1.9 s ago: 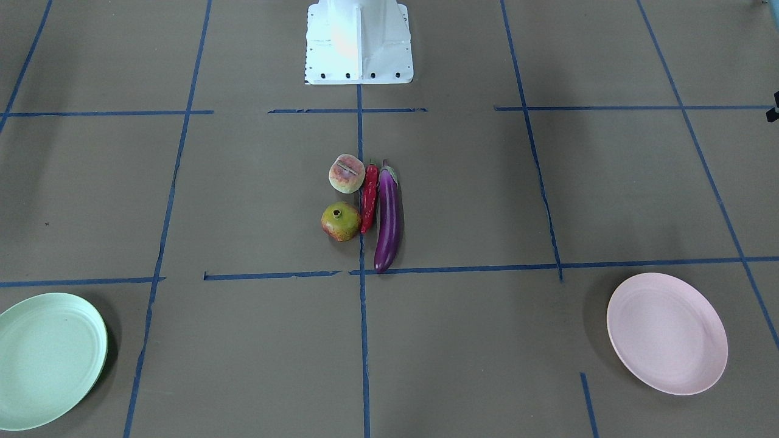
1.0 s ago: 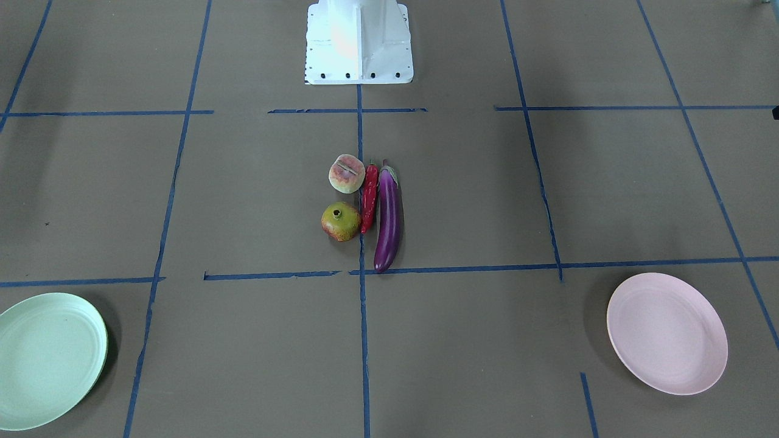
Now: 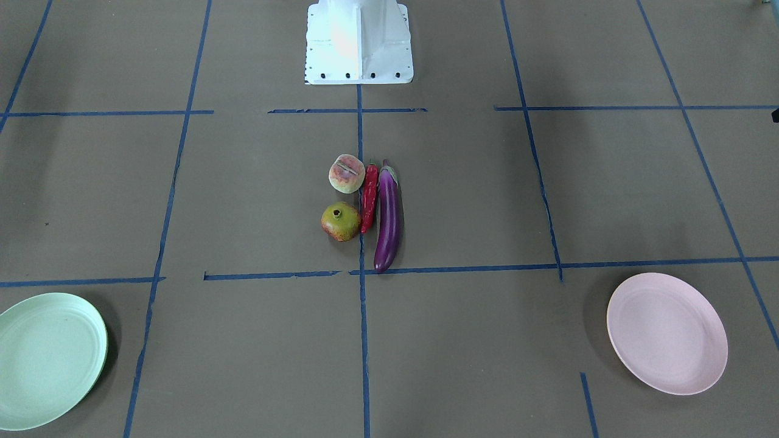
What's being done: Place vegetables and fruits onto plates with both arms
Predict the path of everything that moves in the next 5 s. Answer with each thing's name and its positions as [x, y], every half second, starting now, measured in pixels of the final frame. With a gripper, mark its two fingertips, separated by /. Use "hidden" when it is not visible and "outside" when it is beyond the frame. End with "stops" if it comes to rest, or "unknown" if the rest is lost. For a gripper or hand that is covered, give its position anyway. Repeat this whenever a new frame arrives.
green-red pomegranate: [341, 221] [341, 221] [341, 221] [341, 221] [341, 221] [341, 221] [341, 221] [341, 221] [340, 223] [336, 226] [278, 238]
robot's right gripper: outside outside [93, 187]/[47, 202] [247, 196]/[201, 204] [328, 212]/[279, 217] [354, 220]/[307, 223] [358, 220]/[313, 223] [362, 222]/[318, 225] [363, 220]/[321, 223] [357, 223]/[319, 225] [306, 225]/[265, 226]

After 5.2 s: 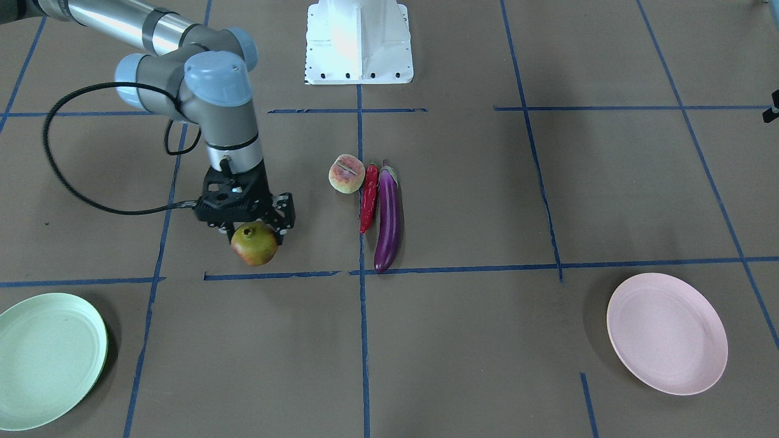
green-red pomegranate: [254, 243] [148, 298] [88, 318] [29, 338] [1, 348] stops
purple eggplant: [388, 218] [388, 218] [388, 218] [388, 218] [388, 218] [388, 218] [392, 222] [446, 253] [563, 294] [629, 312] [695, 330]
robot's left gripper: outside/[764, 118] [765, 138]/[726, 126] [623, 170]/[585, 157] [482, 187]/[441, 178] [427, 193]/[386, 186] [408, 207]/[376, 201] [400, 212]/[382, 209] [434, 239]/[420, 237] [576, 283]/[562, 286] [678, 312]/[663, 315] [704, 315]/[675, 322]
robot's right gripper: [270, 248]/[227, 247] [142, 315]/[91, 312] [17, 349]/outside [0, 349]/outside [22, 344]/outside [26, 341]/outside [27, 340]/outside [83, 302]/[21, 306] [222, 205]/[175, 206] [305, 160]/[263, 161] [325, 151]/[284, 151]

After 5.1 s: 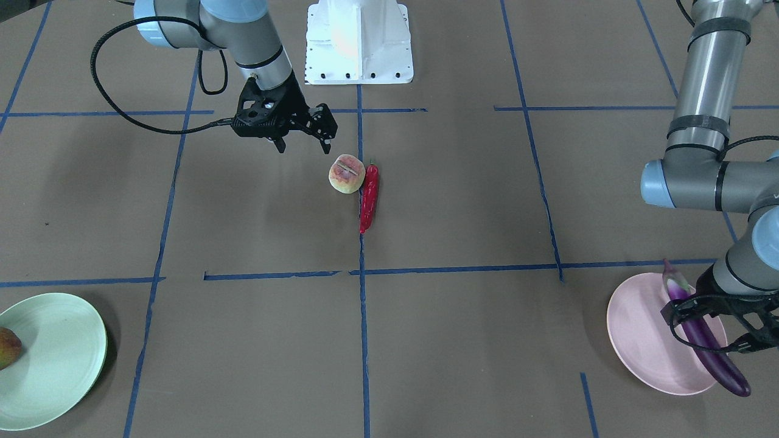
pale peach: [347, 174] [347, 174] [347, 174] [346, 174] [345, 174] [308, 192] [209, 240] [95, 318] [32, 370] [25, 391] [23, 402]
robot's left gripper: [707, 314]/[673, 323] [711, 318]/[665, 329] [709, 319]/[662, 329] [708, 317]/[661, 328] [706, 317]/[658, 327] [687, 312]/[641, 323] [555, 266]/[513, 270] [451, 220]/[408, 215] [410, 197]/[369, 191] [391, 192]/[352, 185] [380, 195]/[353, 191]
robot's right gripper: [328, 152]/[286, 151] [350, 163]/[311, 158] [364, 174]/[326, 165] [365, 178]/[327, 168] [364, 182]/[327, 171] [346, 183]/[317, 175] [235, 242]/[199, 234] [102, 338]/[61, 328] [54, 369]/[11, 359] [58, 368]/[8, 357] [62, 368]/[4, 355]

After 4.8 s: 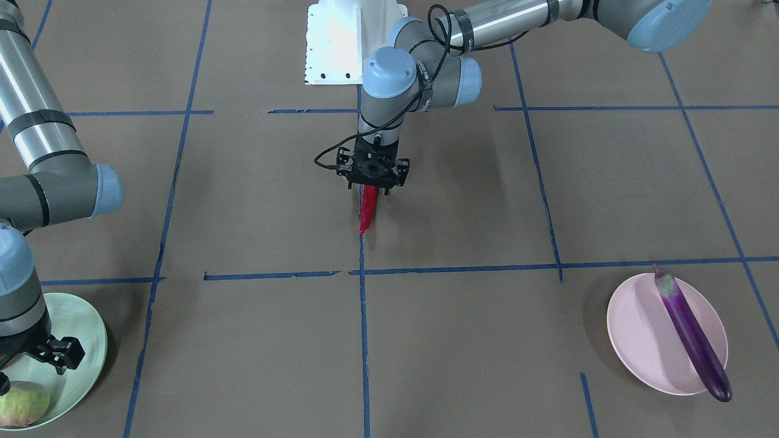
red chili pepper: [369, 197] [378, 211] [450, 243] [573, 291] [664, 328] [657, 329] [650, 330] stops
robot's left gripper: [385, 194]/[349, 188] [376, 199]/[362, 197] [451, 243]/[437, 242] [608, 294]/[594, 297] [660, 313]/[646, 318] [670, 302]/[628, 312] [687, 254]/[645, 258] [774, 204]/[727, 195] outside outside outside
robot's right gripper: [62, 368]/[4, 355] [63, 368]/[4, 355] [64, 355]/[4, 346] [36, 308]/outside [33, 302]/outside [26, 285]/outside outside outside outside outside outside

